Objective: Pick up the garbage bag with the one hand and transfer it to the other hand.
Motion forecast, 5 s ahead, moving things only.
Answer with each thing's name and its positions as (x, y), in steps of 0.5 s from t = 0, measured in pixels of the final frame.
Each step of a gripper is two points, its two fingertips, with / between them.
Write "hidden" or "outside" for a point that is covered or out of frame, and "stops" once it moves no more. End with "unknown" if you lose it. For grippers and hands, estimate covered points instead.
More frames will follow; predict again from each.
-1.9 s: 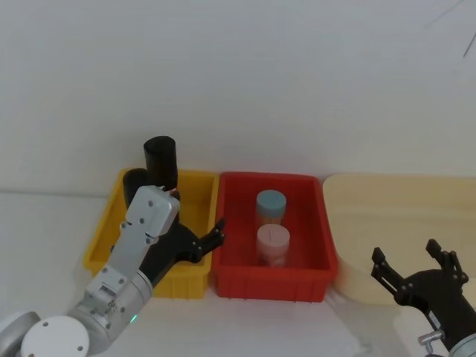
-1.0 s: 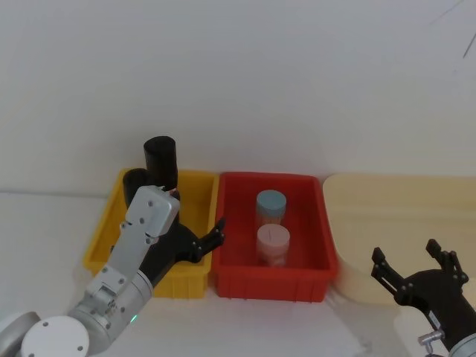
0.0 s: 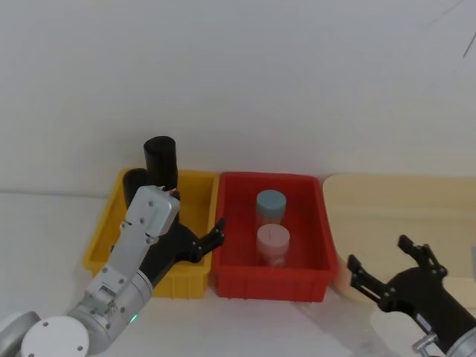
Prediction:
pink-lidded toothpick jar: (273, 247) (273, 247) (273, 247) (273, 247) (273, 247) (276, 246) (278, 244) (298, 217) (334, 195) (377, 192) (417, 192)
robot's right gripper: (349, 260)/(397, 239) (299, 265)/(343, 237) (269, 261)/(310, 232) (258, 252)/(298, 225) (257, 249)/(295, 222) (256, 247)/(289, 221) (258, 243)/(283, 224) (272, 217)/(299, 199) (329, 151)/(362, 135) (392, 141)/(427, 126) (397, 180)/(429, 165)

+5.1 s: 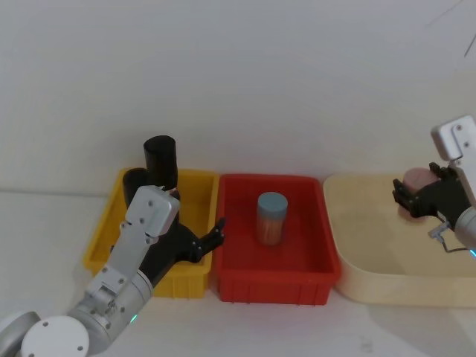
pink-lidded toothpick jar: (416, 196) (412, 235) stops
black garbage bag roll: (142, 216) (142, 216) (142, 216) (142, 216) (142, 216) (142, 216) (142, 216) (141, 215) (140, 214) (148, 198) (179, 165)
robot's left gripper: (180, 190)/(225, 217) (181, 190)/(225, 217) (184, 189)/(227, 217) (178, 201)/(222, 230) (145, 214)/(191, 239) (124, 203)/(172, 225) (118, 190)/(164, 209) (121, 182)/(164, 199) (132, 182)/(157, 192) (143, 171)/(162, 179) (171, 113)/(189, 120)
robot's right gripper: (396, 183)/(428, 168) (389, 202)/(432, 179) (389, 206)/(431, 183) stops

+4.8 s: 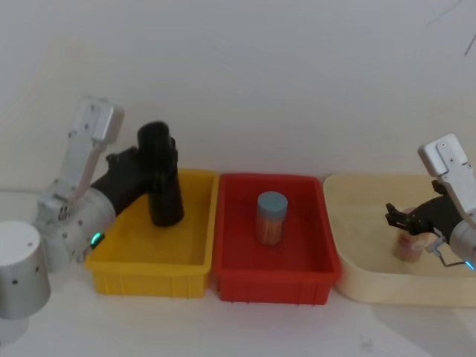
black garbage bag roll: (161, 174) (207, 150) (245, 145) (262, 160) (266, 164) stops
robot's left gripper: (158, 140)/(176, 148) (201, 91)/(219, 99) (254, 114)/(269, 122) (269, 127)/(283, 137) (272, 131)/(287, 142) stops
robot's right gripper: (389, 208)/(431, 184) (389, 208)/(431, 184) (389, 208)/(431, 184) (389, 205)/(431, 182) (378, 196)/(420, 170) (338, 215)/(373, 184) (292, 225)/(322, 192) (277, 206)/(306, 174) (263, 204)/(289, 173) (243, 199)/(268, 170) (235, 192)/(254, 172)

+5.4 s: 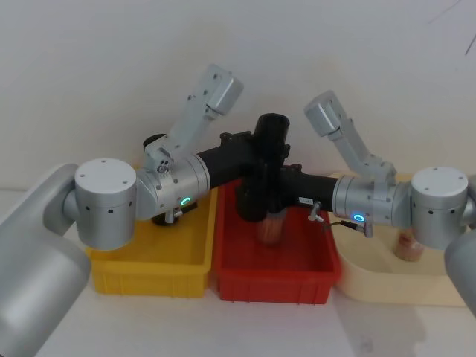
pink-lidded toothpick jar: (412, 235) (412, 235) (418, 235) (427, 235) stops
black garbage bag roll: (262, 167) (273, 170) (318, 165) (370, 149) (389, 148) (386, 161) (386, 172) (386, 182) (386, 192) stops
beige plastic tub: (406, 239) (406, 239) (410, 239) (416, 239) stops
robot's left gripper: (273, 132)/(289, 144) (266, 127)/(298, 150) stops
robot's right gripper: (235, 190)/(250, 173) (251, 188)/(267, 172) (293, 183)/(311, 169) (351, 158)/(373, 147) (376, 142)/(399, 131) (364, 166)/(386, 153) (355, 188)/(388, 168) (358, 188)/(391, 167) (380, 182)/(417, 161) (394, 188)/(432, 168) (398, 191)/(437, 170)

